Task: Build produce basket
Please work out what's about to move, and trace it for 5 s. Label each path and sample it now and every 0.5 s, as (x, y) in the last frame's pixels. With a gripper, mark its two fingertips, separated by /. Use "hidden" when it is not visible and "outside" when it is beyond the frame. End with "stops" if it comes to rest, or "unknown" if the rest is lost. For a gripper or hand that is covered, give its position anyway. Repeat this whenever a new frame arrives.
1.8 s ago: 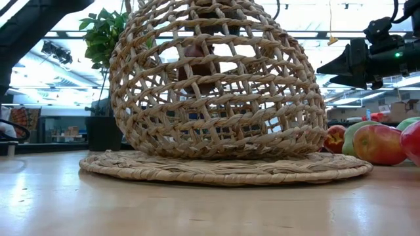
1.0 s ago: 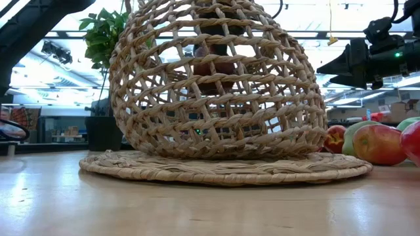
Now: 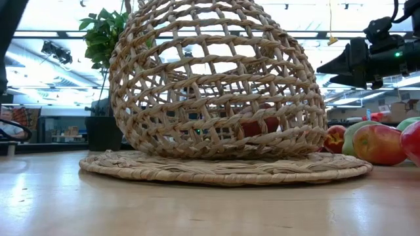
dark red apple: (260, 125) (268, 124) (271, 124) (267, 125) stops
robot's left gripper: outside outside outside outside outside (99, 13)/outside stops
robot's right gripper: (317, 72)/(330, 82) (317, 71)/(330, 81) (317, 70)/(330, 80) (317, 70)/(330, 80) (317, 70)/(330, 80) (317, 70)/(330, 80) (317, 70)/(330, 80) (325, 13)/(335, 36) outside outside outside

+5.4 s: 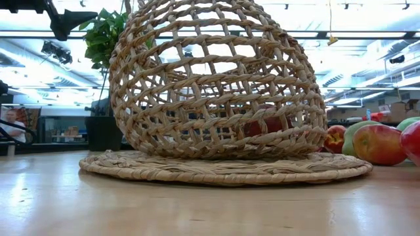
red pepper: (416, 143) (416, 143) (416, 143) (416, 143) (416, 143) (416, 143) (416, 143) (416, 143) (415, 135) (409, 102) hidden
robot's right gripper: outside outside outside outside outside outside/(396, 36) outside/(382, 92) outside/(392, 127) outside/(392, 143) outside/(392, 112) outside

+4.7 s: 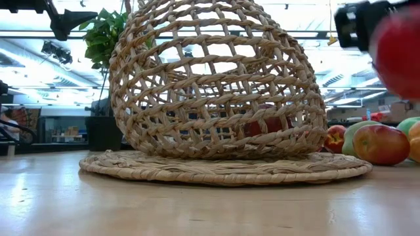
robot's right gripper: outside/(370, 61) outside outside outside outside outside outside outside outside outside outside

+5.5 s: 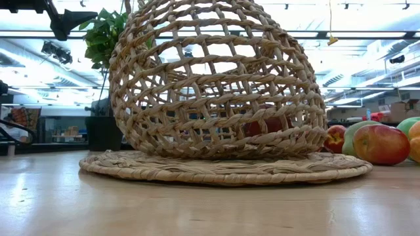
red pepper: hidden hidden hidden (224, 1) (208, 10) (192, 32) (194, 62) (204, 96) (214, 130) stops
robot's right gripper: outside outside outside outside outside/(189, 21) (183, 26)/(183, 44) (194, 61)/(183, 68) (210, 83)/(195, 91) (216, 83)/(202, 92) (210, 24)/(211, 35) (245, 34)/(254, 43)

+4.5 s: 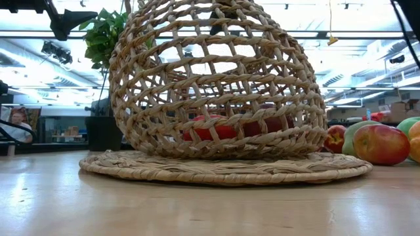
red tomato: hidden hidden hidden hidden hidden hidden (287, 113) (251, 53) (233, 8) hidden hidden
robot's right gripper: (210, 24)/(211, 35) (245, 34)/(254, 43) (269, 86)/(283, 93) (289, 120)/(300, 122) (301, 140)/(312, 139) (303, 147)/(312, 146) (284, 121)/(294, 123) (236, 45)/(242, 62) outside/(212, 1) outside outside

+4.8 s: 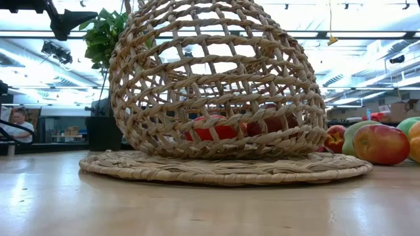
red tomato: hidden hidden (206, 2) hidden hidden hidden hidden (192, 60) (215, 104) (228, 120) (230, 121)
robot's right gripper: outside outside outside/(200, 14) outside outside outside outside (202, 74)/(191, 76) (224, 94)/(208, 100) (228, 88)/(211, 96) (211, 33)/(211, 41)

